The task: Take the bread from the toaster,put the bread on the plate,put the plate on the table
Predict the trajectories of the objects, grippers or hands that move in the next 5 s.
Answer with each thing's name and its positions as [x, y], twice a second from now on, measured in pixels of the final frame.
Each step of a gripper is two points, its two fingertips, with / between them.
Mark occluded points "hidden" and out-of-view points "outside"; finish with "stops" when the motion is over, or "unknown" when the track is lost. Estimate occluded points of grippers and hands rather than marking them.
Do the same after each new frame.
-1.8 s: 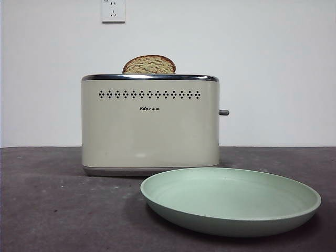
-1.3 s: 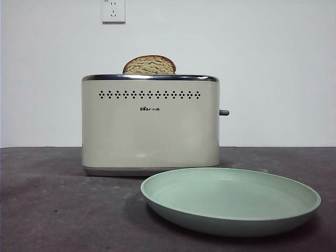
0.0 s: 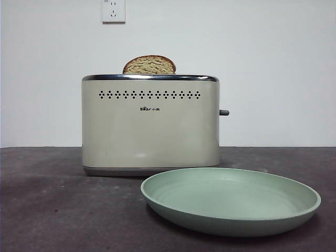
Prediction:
slice of bread: [151, 86] [151, 86] [151, 86] [151, 86] [151, 85] [151, 78] [150, 55] [141, 7] hidden hidden hidden
left gripper: outside outside [91, 8]/[109, 0] [123, 40]/[143, 19] [139, 63]/[152, 55] [147, 60]/[153, 60] [147, 49]/[152, 49] outside outside outside outside
right gripper: outside outside outside outside outside outside outside [328, 40]/[335, 54] [301, 96]/[331, 109] [281, 158]/[306, 168] [274, 186]/[282, 189]

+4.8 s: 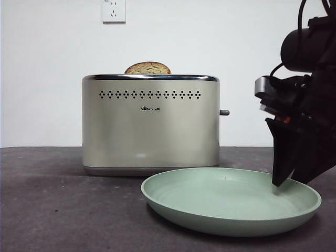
slice of bread: hidden hidden [129, 6] [160, 78] [166, 93] [172, 129] [156, 178] [143, 206] stops
light green plate: [230, 201] [219, 200] [181, 120] [179, 117] [182, 117] [182, 136] [163, 182] [149, 211] stops
left gripper: outside outside outside [160, 48]/[175, 32] [164, 71]/[188, 28] [170, 50]/[188, 9] outside outside outside outside outside
right gripper: [276, 185]/[288, 190] [271, 186]/[275, 188] [239, 115]/[244, 116] [239, 107]/[244, 108] [242, 109]/[247, 110] [241, 123]/[246, 124] [226, 163]/[231, 164] [215, 189]/[221, 191] [219, 106]/[240, 118] outside outside

